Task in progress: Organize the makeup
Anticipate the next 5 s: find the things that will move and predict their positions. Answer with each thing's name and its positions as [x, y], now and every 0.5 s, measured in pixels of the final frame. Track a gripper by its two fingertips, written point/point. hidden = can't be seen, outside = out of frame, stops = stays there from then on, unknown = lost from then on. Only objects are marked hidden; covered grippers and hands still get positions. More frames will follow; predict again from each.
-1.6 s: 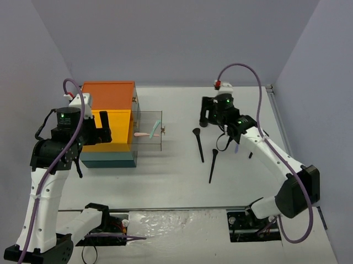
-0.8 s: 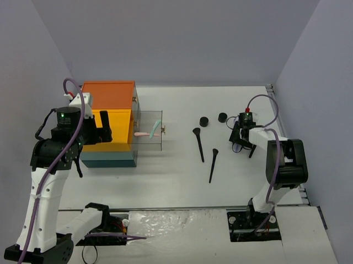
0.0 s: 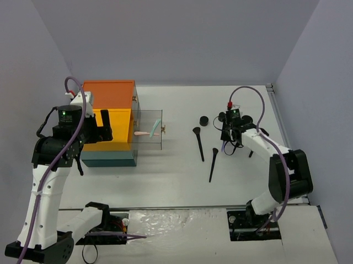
purple eyebrow razor: [224, 140] [179, 131] [145, 129] [142, 137] stops
purple eyelash curler: hidden hidden [237, 125] [237, 125] [237, 125] [235, 125] [233, 125] hidden [142, 132] [141, 134] [140, 134]
robot's left gripper: [85, 133]/[110, 131] [85, 132]/[110, 130] [83, 133]/[109, 131] [83, 133]/[109, 131] [84, 132]/[110, 130] [85, 132]/[110, 130] [84, 130]/[110, 128] [83, 128]/[109, 126] [80, 129]/[107, 127] [83, 123]/[109, 120] [74, 116]/[97, 110]
robot's right gripper: [224, 137]/[227, 138] [168, 92]/[170, 91] [138, 118]/[147, 110] [203, 108]/[218, 105] [226, 124]/[237, 126] [230, 126]/[236, 127] [228, 120]/[229, 120] [153, 103]/[154, 102] [136, 127]/[143, 121] [164, 111]/[185, 104] [175, 121]/[195, 118]

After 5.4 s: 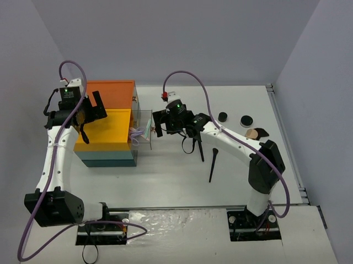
small clear drawer: [137, 130] [119, 130] stops
wide clear drawer: [123, 127] [123, 127] [123, 127] [123, 127] [123, 127] [123, 127] [123, 127] [134, 126] [144, 126] stops
robot's left gripper: [82, 120]/[103, 113] [84, 120]/[105, 113] [86, 120]/[107, 114] [121, 108]/[144, 109] [144, 118]/[164, 122] [136, 120]/[155, 122] [137, 123]/[156, 124] [154, 123]/[173, 126] [161, 121]/[181, 123] [161, 120]/[180, 123] [165, 114]/[186, 118]
robot's right gripper: [156, 131]/[175, 125] [136, 127]/[154, 121] [134, 129]/[151, 123] [186, 108]/[208, 107] [215, 119]/[239, 121] [218, 125]/[241, 126] [218, 125]/[241, 126] [221, 126]/[244, 127] [221, 127]/[245, 129] [217, 131]/[240, 132] [212, 139]/[233, 141]

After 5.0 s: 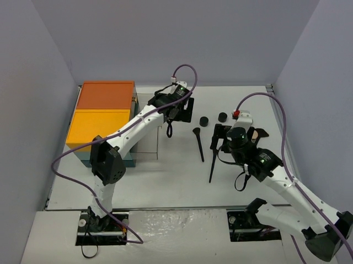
slim black makeup brush: [213, 164] [213, 165] [213, 165] [175, 112] [146, 123] [133, 139] stops
large black powder brush: [199, 144] [199, 144] [199, 144] [199, 144] [199, 144] [199, 144] [199, 143] [199, 142] [164, 117] [145, 119] [143, 129]
robot's left gripper: [165, 116]/[186, 119] [130, 96]/[156, 96] [106, 117]/[132, 118] [96, 125]/[123, 124] [93, 134]/[119, 133] [93, 136]/[119, 135] [93, 138]/[119, 137] [92, 139]/[117, 137] [93, 138]/[118, 137] [93, 138]/[118, 137] [96, 134]/[121, 132]
robot's right gripper: [213, 138]/[234, 140] [211, 159]/[222, 160] [212, 162]/[214, 162] [175, 109]/[178, 110] [146, 114]/[156, 115] [194, 120]/[205, 121] [198, 140]/[206, 139] [198, 140]/[201, 139] [153, 101]/[156, 101] [144, 115]/[154, 113] [216, 111]/[231, 115]

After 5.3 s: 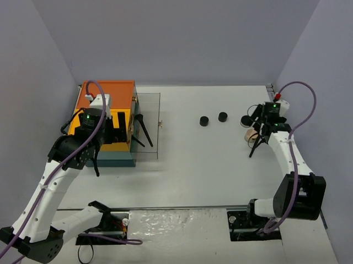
wide clear drawer: [146, 127] [146, 127] [146, 127] [146, 127] [146, 127] [146, 127] [140, 127] [130, 127] [123, 127] stops
black fan brush: [258, 141] [258, 141] [258, 129] [249, 108] [152, 104] [138, 126] hidden hidden hidden hidden hidden
robot's left gripper: [99, 132]/[124, 131] [103, 134]/[127, 135] [103, 134]/[127, 135] [100, 132]/[125, 134] [95, 130]/[120, 130] [88, 127]/[113, 124] [87, 117]/[110, 112] [94, 115]/[115, 110] [96, 114]/[117, 109] [105, 114]/[126, 111] [143, 114]/[164, 117]
robot's right gripper: [252, 123]/[266, 131] [255, 141]/[265, 148] [254, 149]/[258, 151] [255, 128]/[257, 130] [158, 111]/[161, 111] [139, 122]/[156, 119] [176, 107]/[195, 107] [158, 125]/[176, 121] [137, 127]/[154, 123] [146, 128]/[162, 125] [204, 102]/[225, 103]

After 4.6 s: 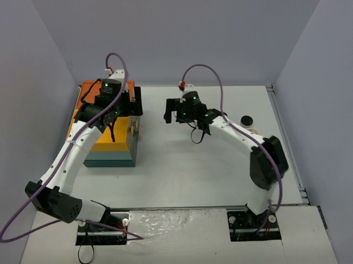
wide clear drawer: [125, 135] [125, 135] [125, 135] [125, 135] [125, 135] [129, 135] [140, 135] [142, 135] [145, 135] [147, 135] [148, 135]
robot's left gripper: [118, 109]/[141, 108] [148, 122]/[168, 126] [143, 132]/[161, 135] [139, 131]/[156, 133] [138, 131]/[156, 133] [144, 132]/[162, 134] [157, 133]/[175, 135] [155, 125]/[174, 127] [150, 125]/[169, 126] [157, 129]/[176, 130] [162, 129]/[181, 130]
robot's right gripper: [164, 117]/[182, 115] [212, 110]/[234, 112] [220, 124]/[242, 126] [220, 130]/[242, 131] [220, 131]/[242, 132] [221, 131]/[243, 132] [222, 130]/[244, 132] [221, 131]/[243, 132] [221, 131]/[243, 132] [221, 131]/[243, 132] [218, 132]/[240, 133]

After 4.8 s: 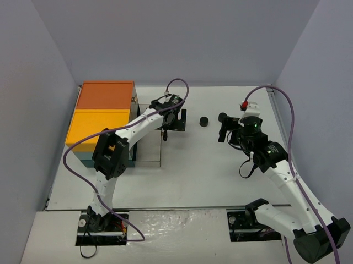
small black round jar: [204, 122] [204, 122] [204, 122] [203, 121] [190, 124] [160, 137] [156, 146] [157, 148] [153, 150] [150, 152] [149, 152]
robot's left gripper: [162, 129]/[180, 130] [161, 125]/[180, 127] [121, 99]/[145, 99] [94, 132]/[119, 130] [88, 139]/[113, 136] [86, 132]/[112, 129] stops
robot's right gripper: [220, 132]/[242, 133] [213, 131]/[234, 131] [200, 121]/[217, 120] [197, 125]/[211, 123] [199, 124]/[207, 123] [154, 134]/[160, 127] [152, 148]/[157, 141] [153, 149]/[158, 142] [147, 145]/[154, 140] [144, 151]/[152, 147] [145, 147]/[158, 141]

